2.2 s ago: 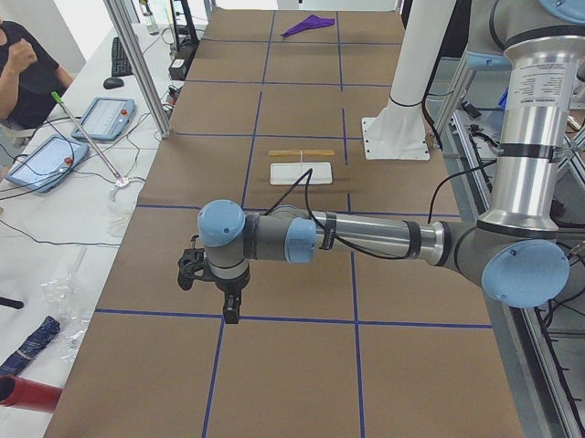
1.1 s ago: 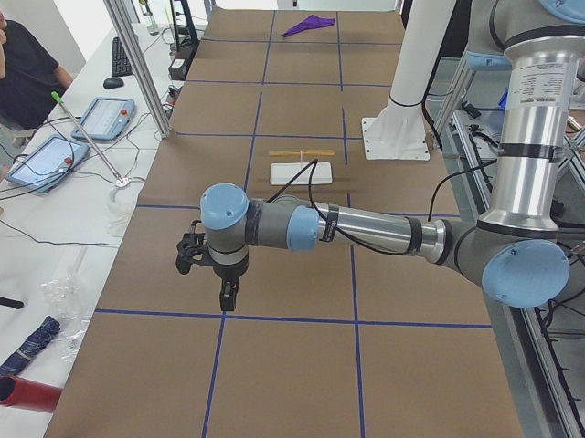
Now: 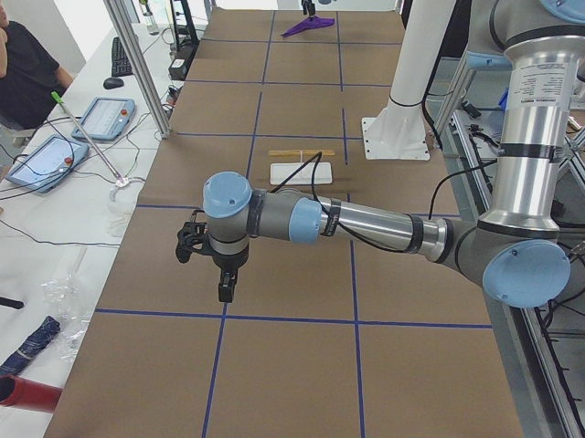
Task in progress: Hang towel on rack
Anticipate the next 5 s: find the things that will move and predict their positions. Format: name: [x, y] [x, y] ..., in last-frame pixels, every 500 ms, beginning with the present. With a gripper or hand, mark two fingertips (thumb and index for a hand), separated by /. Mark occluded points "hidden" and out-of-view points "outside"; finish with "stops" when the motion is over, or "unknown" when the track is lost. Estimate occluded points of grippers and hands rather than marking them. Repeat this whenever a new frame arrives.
purple towel: [310, 24] [310, 24] [310, 24] [309, 24] [309, 24] [301, 21] [282, 13] [262, 5] [248, 14] [235, 25] [245, 50]
person's hand: [3, 26]/[5, 35] [3, 20]/[5, 22] [4, 15]/[5, 9] [5, 12]/[5, 3] [6, 11]/[6, 2] [12, 19]/[14, 12] [30, 43]/[34, 44] [47, 68]/[54, 75] outside outside outside
robot's left gripper: [229, 298]/[235, 265] [229, 297]/[235, 265] [229, 297]/[235, 265] [229, 298]/[235, 265] [228, 297]/[235, 265] [228, 297]/[235, 264] [227, 296]/[234, 264] [224, 292]/[232, 260] [201, 258]/[216, 231] [203, 209]/[215, 184] [227, 158]/[230, 133]
robot's right gripper: [312, 21]/[306, 15] [311, 22]/[304, 16] [313, 23]/[307, 17] [314, 24]/[308, 18] [313, 24]/[310, 21] [310, 23]/[309, 22] [295, 9]/[294, 9] outside outside [236, 15]/[236, 15] [244, 51]/[244, 50]

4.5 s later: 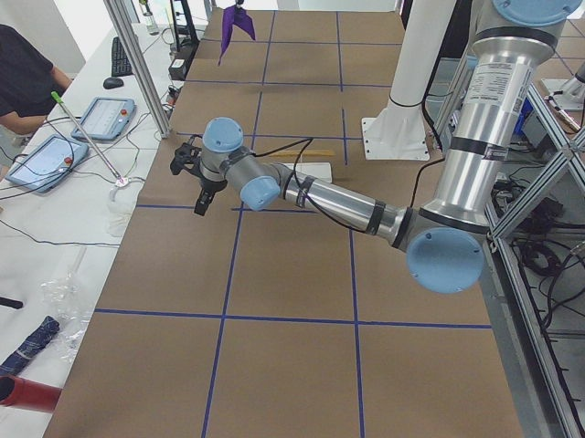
purple towel: [234, 26] [245, 51] [256, 75] [258, 72] [260, 70] [263, 68] [266, 70] [269, 76] [271, 81] [265, 86] [262, 93]
robot's left gripper: [203, 207]/[215, 182] [228, 156]/[230, 131] [247, 121]/[239, 98] [258, 101]/[245, 81] [256, 91]/[241, 72] [256, 90]/[242, 73] [249, 83]/[248, 81] [249, 77]/[249, 77] [252, 68]/[251, 67] [251, 54]/[251, 53] [263, 51]/[262, 51]
robot's right gripper: [236, 17]/[236, 16] [245, 52]/[245, 51] [257, 60]/[256, 60] [259, 56]/[259, 56] [262, 54]/[261, 54] [265, 52]/[264, 53] [267, 52]/[266, 52] [276, 50]/[271, 50] [297, 37]/[290, 37] [293, 25]/[290, 23] [288, 19]/[286, 12]

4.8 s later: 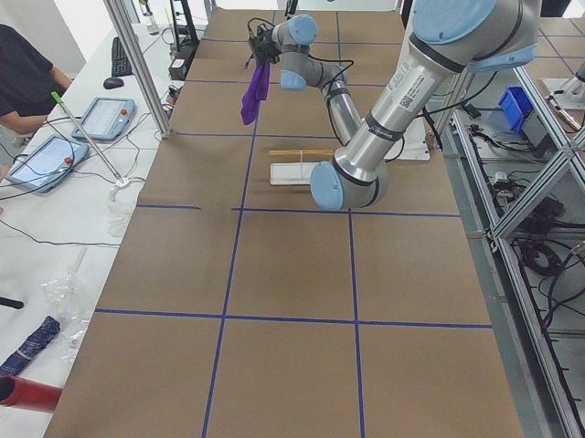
purple towel: [256, 89] [271, 99] [287, 108] [302, 117] [301, 133] [299, 149] [293, 159] [288, 162] stops
robot's left gripper: [257, 49]/[257, 48] [270, 56]/[270, 56] [286, 76]/[285, 75] [291, 96]/[291, 95] [288, 124]/[288, 123] [281, 150]/[280, 149] [277, 167]/[277, 166] [275, 182]/[275, 178] [273, 193]/[272, 174] [260, 206]/[264, 185] [252, 225]/[260, 204]
robot's right gripper: [288, 22]/[286, 17] [292, 15]/[290, 7] [301, 10]/[297, 1] [302, 7]/outside [298, 7]/outside [299, 9]/[297, 0] [299, 8]/[297, 1] [299, 8]/[297, 1] [299, 6]/outside stops

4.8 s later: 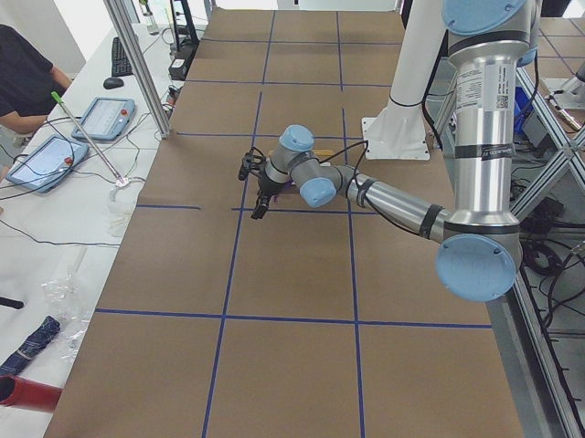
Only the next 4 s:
robot's left gripper: [253, 218]/[259, 197] [243, 237]/[253, 216] [234, 265]/[245, 239] [243, 310]/[252, 279] [244, 316]/[253, 285] stops

